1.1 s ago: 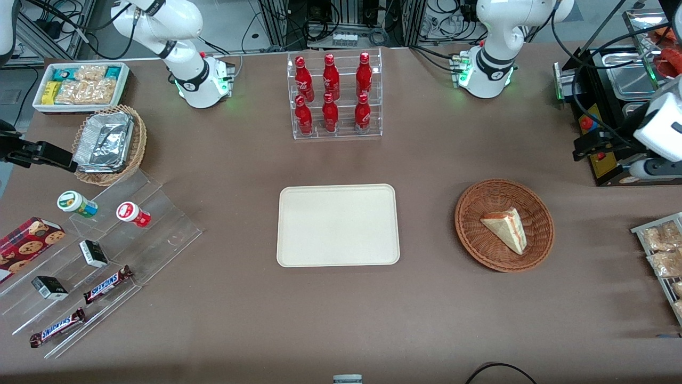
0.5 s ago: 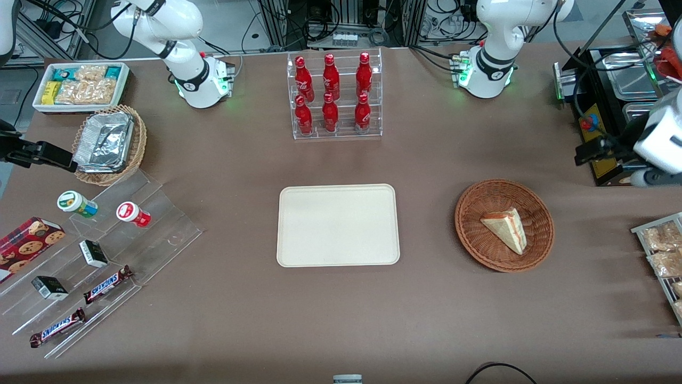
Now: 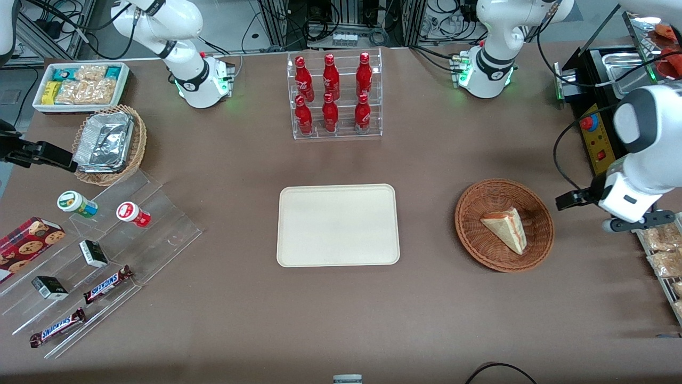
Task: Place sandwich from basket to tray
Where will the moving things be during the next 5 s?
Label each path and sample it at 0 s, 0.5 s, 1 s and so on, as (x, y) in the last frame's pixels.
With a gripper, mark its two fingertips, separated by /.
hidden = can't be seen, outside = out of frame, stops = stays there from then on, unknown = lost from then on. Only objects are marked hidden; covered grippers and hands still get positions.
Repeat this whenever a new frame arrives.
triangular sandwich: (507, 228) (507, 228) (507, 228) (507, 228) (507, 228) (507, 228) (506, 226) (504, 223) (458, 214) (392, 211) (345, 212)
gripper: (560, 207)/(594, 200) (541, 215)/(567, 201) (527, 218)/(551, 202) (525, 219)/(548, 202) (510, 225)/(532, 207) (503, 227)/(523, 209) (502, 228)/(513, 218) (502, 220)/(508, 215) (463, 195)/(469, 193) (379, 199)/(385, 198) (339, 201)/(343, 201)

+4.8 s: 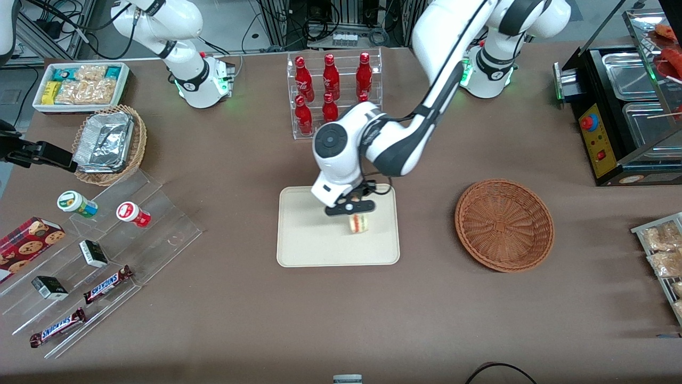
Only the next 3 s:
triangular sandwich: (358, 211) (334, 213) stops
gripper: (354, 199)/(359, 199) (331, 202)/(335, 202) (332, 206)/(336, 205) (326, 202)/(349, 200) (391, 179)/(429, 166) (484, 167)/(524, 154) (550, 141)/(593, 136)

